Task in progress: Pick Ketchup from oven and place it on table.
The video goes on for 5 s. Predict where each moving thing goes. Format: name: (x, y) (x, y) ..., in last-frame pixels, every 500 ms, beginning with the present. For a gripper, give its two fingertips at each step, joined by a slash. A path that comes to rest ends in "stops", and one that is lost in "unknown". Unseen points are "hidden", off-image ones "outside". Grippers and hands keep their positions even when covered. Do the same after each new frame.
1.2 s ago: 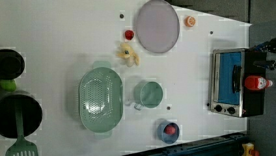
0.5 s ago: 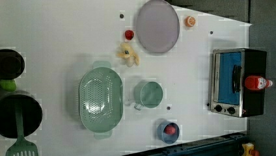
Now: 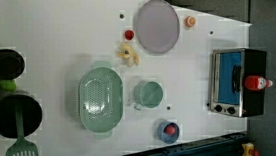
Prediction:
red ketchup bottle: (257, 83) (257, 83) (257, 82) (257, 69) (257, 57) (244, 57) (218, 69) (193, 79) (181, 73) stops
robot gripper: outside (266, 75)/(268, 93) (261, 71)/(263, 91) (261, 59)/(264, 78) (260, 46)/(264, 64) (246, 47)/(251, 64) (218, 60)/(224, 75) (193, 71)/(199, 84) (197, 61)/(201, 79) (226, 50)/(227, 73) (266, 57)/(275, 80)

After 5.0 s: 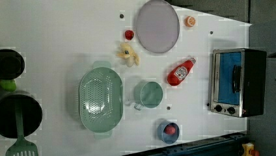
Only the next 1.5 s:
robot gripper: (267, 56)/(275, 80) (258, 63)/(268, 84) stops

